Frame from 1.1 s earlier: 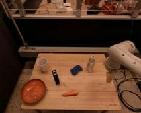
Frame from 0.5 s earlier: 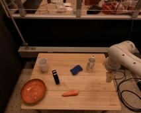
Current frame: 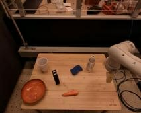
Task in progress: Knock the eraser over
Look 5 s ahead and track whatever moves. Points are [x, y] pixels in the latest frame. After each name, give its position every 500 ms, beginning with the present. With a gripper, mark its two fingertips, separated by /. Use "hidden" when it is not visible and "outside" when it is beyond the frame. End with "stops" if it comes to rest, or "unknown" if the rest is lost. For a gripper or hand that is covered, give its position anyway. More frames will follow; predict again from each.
robot's right gripper: [109, 82]/[105, 66] [109, 82]/[105, 66] [102, 81]/[97, 65] [98, 81]/[92, 65] [95, 81]/[88, 66] [90, 82]/[83, 67] [87, 82]/[79, 67] [84, 82]/[77, 68] [83, 83]/[76, 68] [81, 81]/[76, 70] [79, 79]/[76, 72]

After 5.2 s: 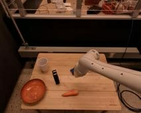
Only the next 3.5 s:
black eraser with white stripes: [56, 77] [56, 77] [56, 77] [56, 77] [56, 77] [54, 77] [52, 77] [50, 77]
robot's right gripper: [77, 78]/[75, 74] [73, 77]/[72, 76] [69, 77]/[68, 76] [65, 78]/[64, 77] [61, 78]/[60, 77] [59, 77]/[58, 76] [58, 75]/[58, 74] [59, 74]/[59, 73]

